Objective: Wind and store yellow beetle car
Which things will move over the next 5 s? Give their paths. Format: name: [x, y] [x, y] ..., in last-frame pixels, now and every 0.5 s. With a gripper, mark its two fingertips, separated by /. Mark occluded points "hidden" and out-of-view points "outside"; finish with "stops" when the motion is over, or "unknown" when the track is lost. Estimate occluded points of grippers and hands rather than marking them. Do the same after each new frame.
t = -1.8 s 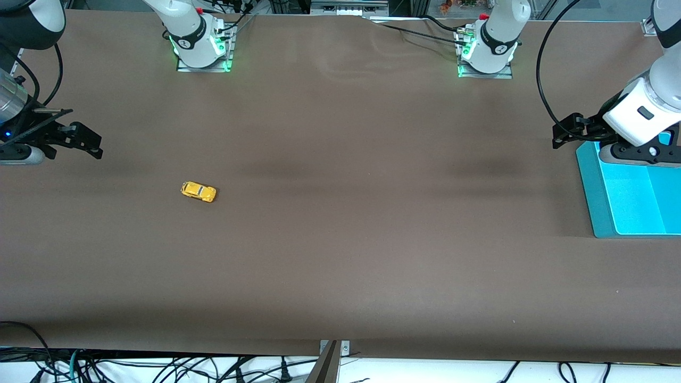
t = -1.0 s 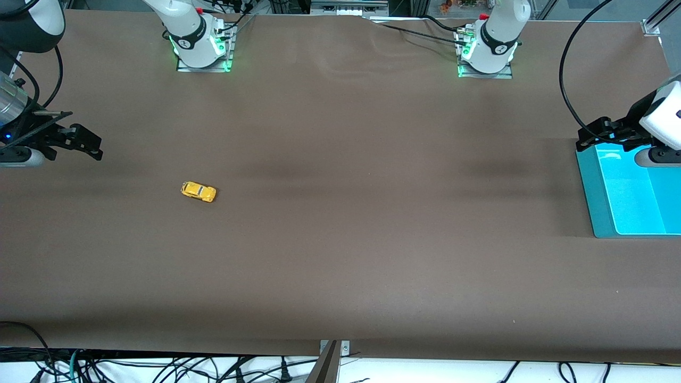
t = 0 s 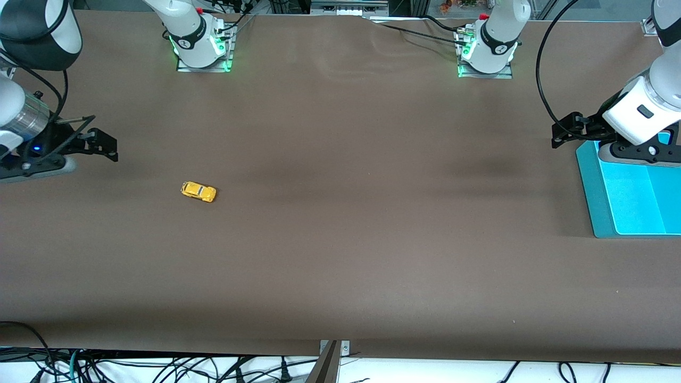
robot's right gripper: [74, 165]/[114, 158] [106, 180]/[138, 158] [144, 193]/[162, 164] [176, 194]/[187, 167] [187, 198]/[194, 171] [192, 202]/[198, 176] [190, 203]/[196, 178] [192, 202]/[198, 178] [194, 199]/[198, 182] stops

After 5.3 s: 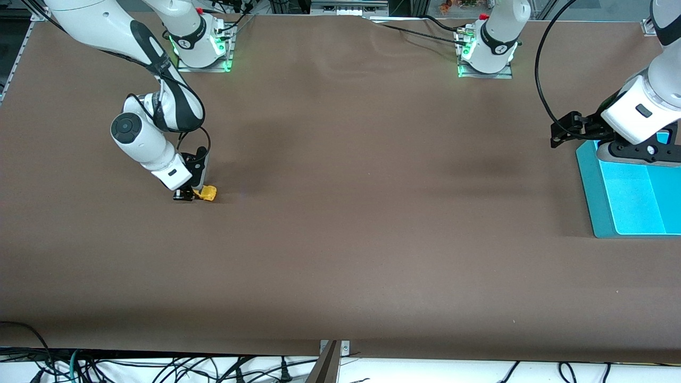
yellow beetle toy car: [199, 191] [198, 191] [195, 191] [190, 191] [179, 189] [166, 187] [157, 185] [149, 184] [145, 184] [172, 186] [261, 191]
robot's right gripper: [195, 198]/[198, 185] [195, 197]/[198, 185] [192, 197]/[195, 185] [186, 196]/[190, 184] [174, 194]/[177, 182] [161, 193]/[165, 180] [147, 191]/[150, 179] [143, 191]/[147, 178] [140, 190]/[143, 178] [147, 202]/[153, 177] [123, 210]/[129, 181]

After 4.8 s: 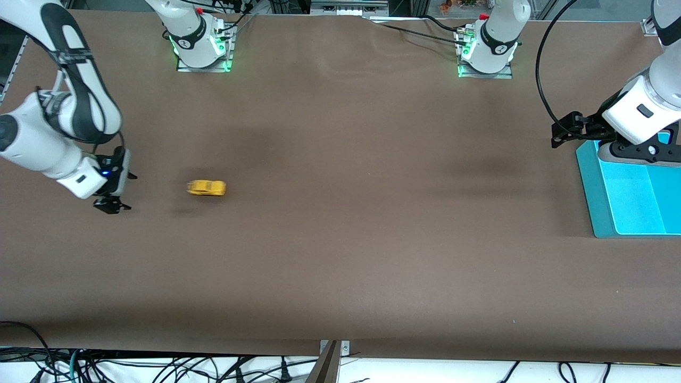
yellow beetle toy car: [206, 188] [329, 193] [439, 198] [524, 200] [557, 201] [562, 201] stops
robot's left gripper: [555, 143]/[598, 147] [555, 143]/[598, 147] [555, 143]/[598, 147] [556, 143]/[599, 147] [559, 135]/[601, 137] [549, 142]/[588, 152] [555, 158]/[587, 176] [573, 168]/[593, 194] [567, 182]/[576, 209] [566, 186]/[571, 212] [565, 194]/[566, 207]
robot's right gripper: [128, 207]/[134, 179] [124, 210]/[131, 182] [128, 213]/[139, 184] [124, 207]/[140, 178] [119, 200]/[142, 173] [107, 193]/[137, 172] [102, 187]/[136, 174] [111, 181]/[146, 176] [118, 177]/[154, 173] [115, 178]/[153, 176] [80, 162]/[122, 161]

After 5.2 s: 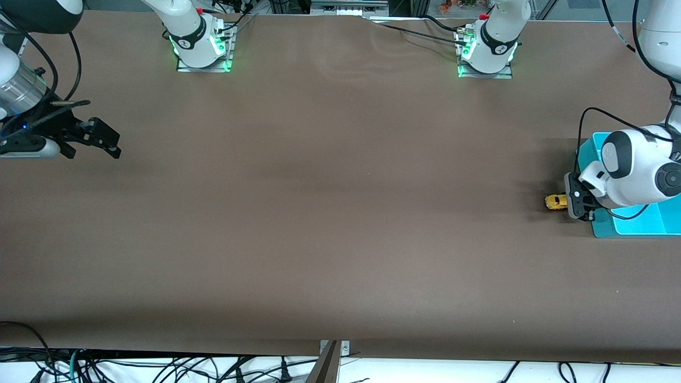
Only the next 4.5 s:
yellow beetle toy car: [564, 201] [578, 194] [622, 174] stops
robot's left gripper: [567, 196]/[569, 209] [581, 189]/[582, 203] [631, 166]/[633, 181] [631, 166]/[633, 179] [630, 164]/[631, 187] [655, 145]/[659, 178] [614, 139]/[632, 172] [566, 133]/[600, 155] [558, 136]/[600, 143] [569, 139]/[612, 143]
robot's right gripper: [74, 154]/[116, 154] [70, 141]/[110, 142] stops

